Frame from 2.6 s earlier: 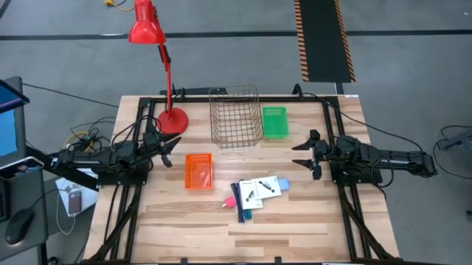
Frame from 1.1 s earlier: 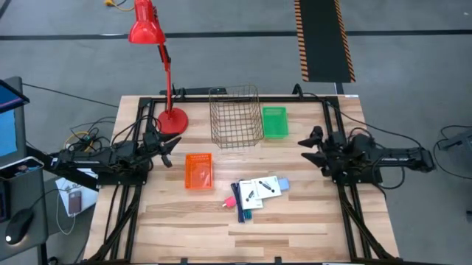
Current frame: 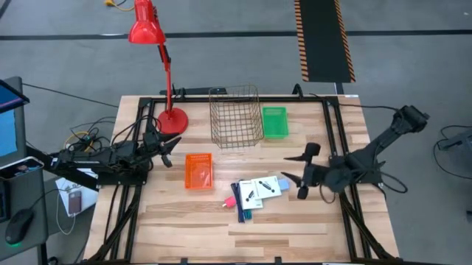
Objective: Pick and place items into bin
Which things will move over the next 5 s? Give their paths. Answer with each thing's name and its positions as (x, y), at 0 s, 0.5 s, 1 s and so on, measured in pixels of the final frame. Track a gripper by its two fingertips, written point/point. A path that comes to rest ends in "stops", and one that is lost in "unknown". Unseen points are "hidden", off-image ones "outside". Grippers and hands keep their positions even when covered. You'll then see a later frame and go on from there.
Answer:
robot's right gripper: (281, 172)/(283, 159) (275, 187)/(276, 175) (270, 200)/(270, 189) (267, 204)/(267, 193) (266, 203)/(266, 192) (266, 198)/(266, 187) (265, 198)/(265, 187) (265, 196)/(264, 187) (264, 195)/(264, 190) stops

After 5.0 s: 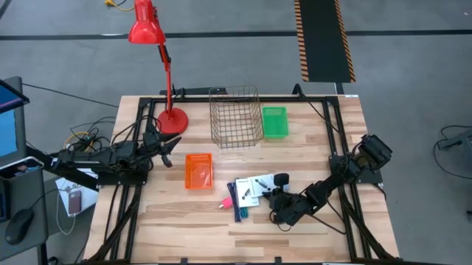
white notepad: (263, 185) (262, 185) (261, 185) (260, 185) (259, 184) (255, 178) (249, 162) (246, 142) (236, 136) stops
robot's right gripper: (264, 193)/(264, 193) (263, 193)/(263, 193) (262, 194)/(262, 194) (262, 193)/(262, 193) (261, 193)/(261, 193) (256, 187)/(256, 187) (250, 173)/(250, 173) (249, 146)/(249, 146) (242, 122)/(242, 122) (240, 114)/(240, 114) (239, 124)/(239, 124)

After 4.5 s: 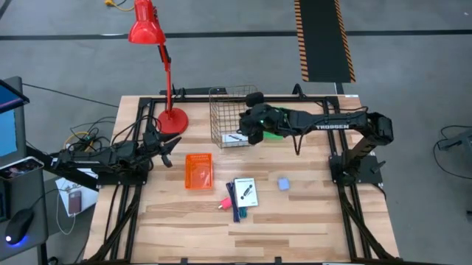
robot's left gripper: (179, 134)/(181, 137) (179, 134)/(181, 137) (179, 134)/(181, 137) (179, 134)/(181, 137) (179, 133)/(181, 137) (178, 136)/(178, 139) (184, 144)/(184, 149) (212, 158)/(211, 163) (227, 160)/(227, 165) (231, 164)/(231, 167) (230, 165)/(230, 169)
robot's right gripper: (240, 114)/(240, 114) (239, 124)/(239, 124) (251, 154)/(251, 154) (256, 165)/(256, 165) (263, 168)/(263, 168) (268, 159)/(268, 159) (280, 147)/(280, 147) (283, 151)/(283, 151) (284, 160)/(284, 160) (278, 160)/(278, 160) (264, 184)/(264, 184)

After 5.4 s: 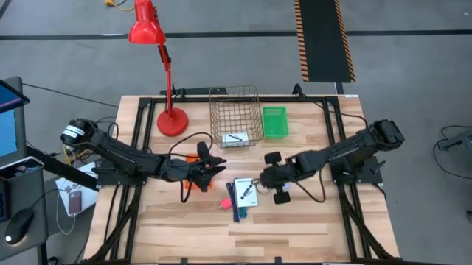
robot's left gripper: (227, 161)/(226, 167) (227, 162)/(226, 168) (231, 171)/(228, 175) (234, 179)/(230, 182) (233, 184)/(229, 187) (236, 189)/(232, 192) (242, 191)/(237, 193) (242, 190)/(237, 192) (240, 190)/(236, 192) stops
robot's right gripper: (265, 182)/(265, 182) (265, 182)/(265, 182) (262, 186)/(262, 186) (262, 187)/(262, 187) (261, 188)/(261, 188) (261, 188)/(261, 188) (261, 189)/(261, 189) stops

